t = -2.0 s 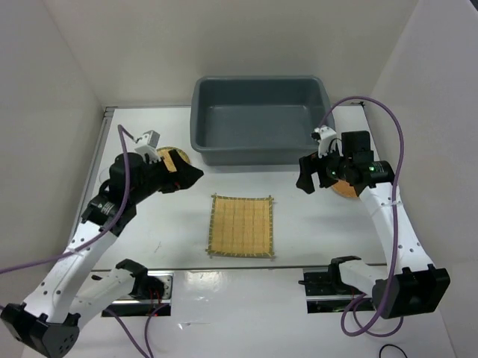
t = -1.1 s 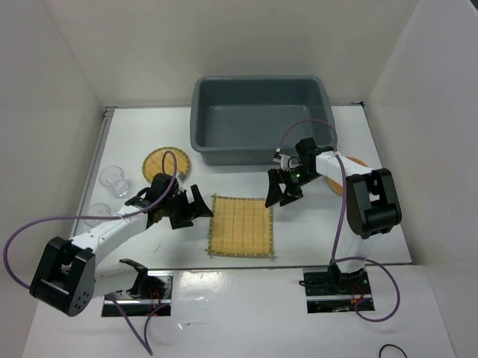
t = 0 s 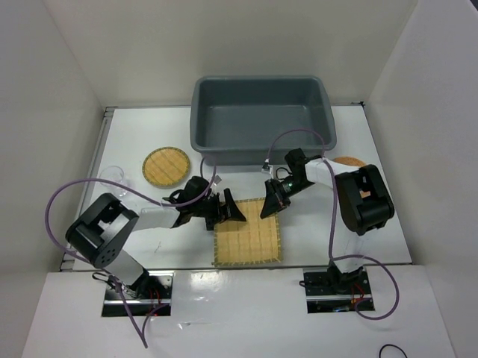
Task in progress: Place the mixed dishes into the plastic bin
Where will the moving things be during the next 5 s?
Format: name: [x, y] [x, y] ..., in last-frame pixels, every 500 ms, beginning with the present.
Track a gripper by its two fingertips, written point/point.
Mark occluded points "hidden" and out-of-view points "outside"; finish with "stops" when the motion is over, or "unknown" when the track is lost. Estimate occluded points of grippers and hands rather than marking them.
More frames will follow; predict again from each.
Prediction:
square bamboo mat: [247, 232] [267, 173] [271, 111] [277, 116] [284, 125] [284, 134] [288, 134] stops
round orange woven plate: [350, 177] [350, 177] [350, 177] [350, 177] [350, 177] [350, 177] [350, 177] [350, 177] [349, 178] [343, 182] [330, 186]
gray plastic bin: [263, 120] [263, 120] [263, 120] [263, 120] [263, 120] [268, 120] [274, 120] stops
robot's left gripper: [229, 227]/[245, 220] [189, 178]/[202, 177] [155, 214]/[164, 209] [152, 219]/[162, 212] [151, 221]/[160, 212] [153, 223]/[162, 213] [156, 219]/[169, 207] [162, 211]/[179, 201] [166, 213]/[184, 203] [160, 218]/[175, 207] [162, 218]/[178, 207]
robot's right gripper: [261, 217]/[261, 217] [282, 163]/[283, 162] [288, 98]/[290, 97] [289, 106]/[291, 106] [291, 112]/[293, 111] [290, 124]/[307, 122] [299, 111]/[316, 111] [368, 114]/[391, 115] [354, 178]/[372, 182] [355, 179]/[367, 182] [348, 184]/[348, 184]

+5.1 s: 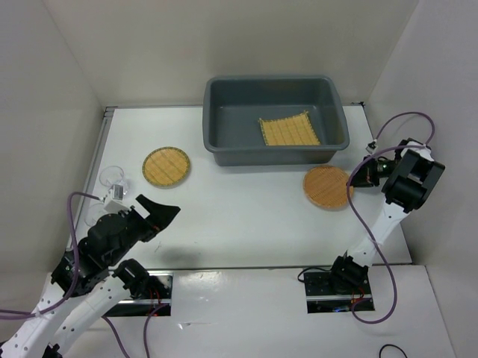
round orange woven plate: [328, 186] [330, 192] [301, 166] [282, 106] [280, 116] [282, 127] [287, 125] stops
robot's left gripper: [163, 219]/[178, 207] [165, 220]/[180, 209] [162, 221]/[176, 210] [162, 222]/[176, 211] [163, 222]/[175, 211] [165, 221]/[177, 209] [168, 218]/[184, 206] [160, 192]/[182, 178] [143, 177]/[159, 159] [153, 179]/[166, 162] [154, 185]/[167, 167]
robot's right gripper: [348, 185]/[348, 185] [350, 181]/[350, 181] [312, 159]/[312, 159] [298, 91]/[298, 91] [297, 107]/[297, 107] [298, 121]/[298, 121] [303, 120]/[307, 120] [300, 126]/[317, 123] [322, 91]/[344, 83] [328, 161]/[346, 162] [328, 176]/[348, 175]

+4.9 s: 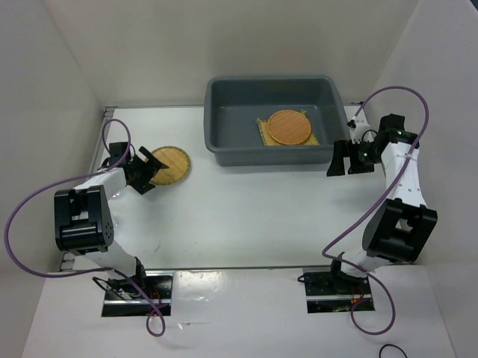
round yellow bamboo plate: [167, 166] [172, 159] [184, 157] [188, 157] [191, 153] [182, 143] [157, 74] [267, 81] [278, 106] [284, 122] [283, 126]
robot's left gripper: [154, 185]/[167, 167] [158, 182]/[167, 168] [170, 170]/[170, 170] [169, 172]/[176, 159] [177, 166]/[179, 161] [171, 152]/[171, 152] [147, 87]/[147, 87] [251, 83]/[251, 83] [269, 121]/[269, 121] [270, 123]/[273, 119] [260, 131]/[271, 120]
robot's right gripper: [328, 174]/[348, 172] [328, 186]/[348, 185] [329, 187]/[350, 187] [329, 188]/[350, 188] [331, 188]/[352, 188] [331, 190]/[352, 191] [337, 189]/[357, 190] [356, 191]/[379, 193] [363, 185]/[387, 187] stops

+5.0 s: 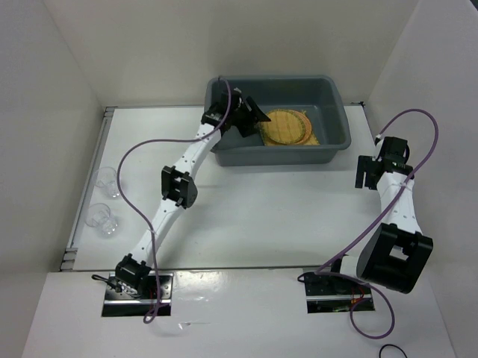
clear plastic cup: [109, 182] hidden [109, 182] hidden hidden [103, 176] [103, 176] [114, 179] [173, 98] [222, 115] [230, 144]
robot's left gripper: [257, 130]/[269, 119] [176, 109]/[201, 95] [117, 187]/[134, 172] [110, 186]/[126, 170] [114, 177]/[131, 161] [104, 153]/[122, 136] [104, 172]/[121, 157] [119, 172]/[119, 172] [158, 83]/[158, 83] [244, 118]/[244, 118] [237, 145]/[241, 145]
robot's right gripper: [362, 186]/[386, 188] [355, 187]/[380, 189] [351, 187]/[377, 189] [349, 189]/[375, 191] [348, 190]/[374, 192] [348, 190]/[374, 192] [348, 191]/[373, 193] [347, 193]/[372, 194] [345, 193]/[370, 195] stops

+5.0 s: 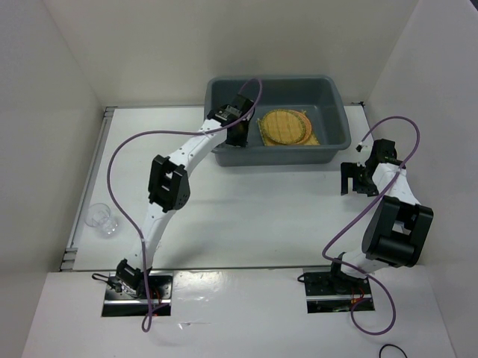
clear plastic cup: [101, 219] [101, 219] [101, 219] [101, 219] [109, 218] [123, 147] [198, 111] [227, 119] [226, 132] stops
robot's left gripper: [236, 145]/[242, 146] [215, 115]/[239, 118] [102, 168]/[124, 153] [102, 216]/[119, 198] [111, 212]/[114, 210] [115, 123]/[116, 122] [201, 95]/[202, 95] [239, 104]/[240, 105] [230, 129]/[234, 130] [218, 120]/[240, 123] [134, 77]/[158, 60]

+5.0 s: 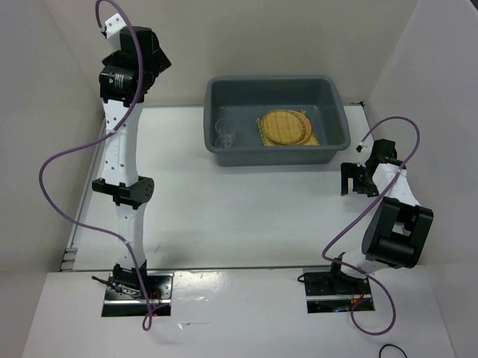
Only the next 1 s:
robot's left gripper: [134, 77]/[158, 61] [125, 84]/[152, 68] [113, 162]/[141, 151]

